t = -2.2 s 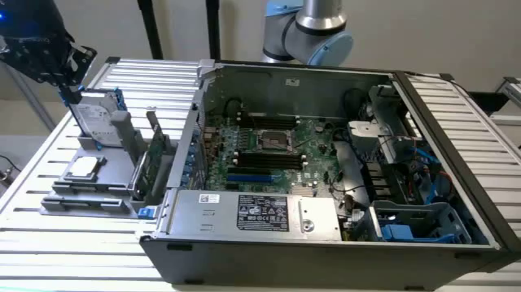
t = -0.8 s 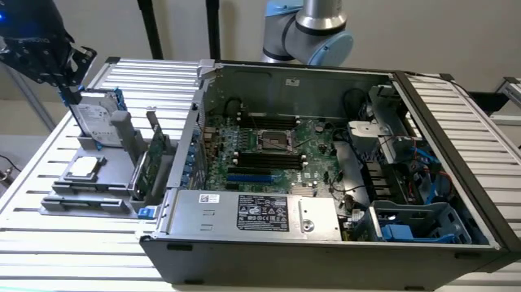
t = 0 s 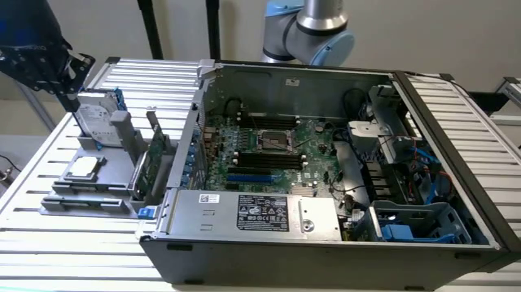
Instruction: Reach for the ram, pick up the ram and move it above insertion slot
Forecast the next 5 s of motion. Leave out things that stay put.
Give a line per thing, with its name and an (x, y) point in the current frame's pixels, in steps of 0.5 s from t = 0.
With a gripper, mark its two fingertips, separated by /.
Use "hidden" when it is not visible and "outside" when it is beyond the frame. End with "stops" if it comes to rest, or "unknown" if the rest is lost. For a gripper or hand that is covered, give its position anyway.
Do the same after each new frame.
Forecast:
gripper: (76, 106)/(75, 106) (72, 114)/(72, 114) (69, 122)/(69, 122) (68, 125)/(67, 125) (68, 126)/(67, 126) (65, 129)/(65, 129) (63, 133)/(63, 133) stops

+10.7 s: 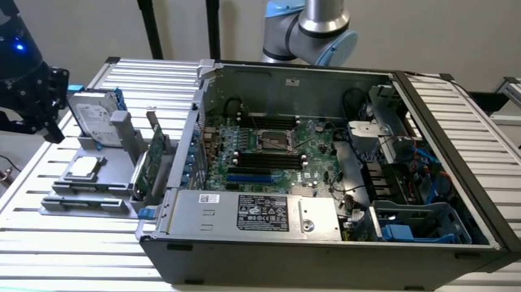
gripper: (58, 139)/(57, 139) (58, 139)/(57, 139) (58, 139)/(57, 140) (62, 136)/(54, 146) (64, 141)/(55, 151) (65, 146)/(57, 156) (67, 152)/(58, 162) (68, 157)/(59, 168) (69, 163)/(61, 174) (70, 168)/(62, 178) (72, 172)/(64, 182)

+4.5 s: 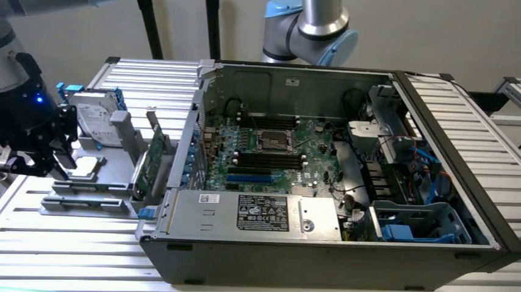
gripper: (70, 168)/(62, 178) (72, 172)/(64, 182) (74, 175)/(67, 186) (76, 179)/(69, 189) (78, 182)/(71, 192) (79, 187)/(72, 197) (80, 191)/(74, 201) (82, 193)/(75, 204) (82, 195)/(76, 205) stops

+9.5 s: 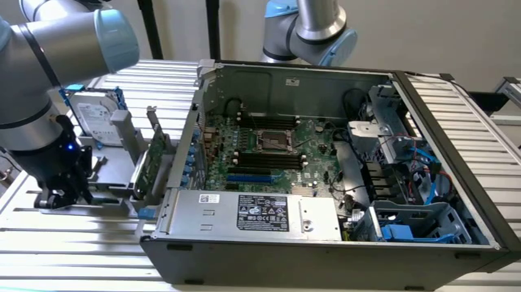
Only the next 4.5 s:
green RAM stick: (82, 200) (80, 199) (79, 196) (77, 194) (74, 190) (71, 185) (69, 179) (69, 171) (70, 162) (72, 153)
gripper: (85, 202)/(84, 204) (84, 200)/(83, 202) (83, 198)/(82, 200) (81, 195)/(80, 197) (79, 192)/(78, 193) (76, 186)/(75, 188) (74, 179)/(73, 181) (73, 171)/(72, 172) (73, 162)/(72, 163) (76, 152)/(75, 153)

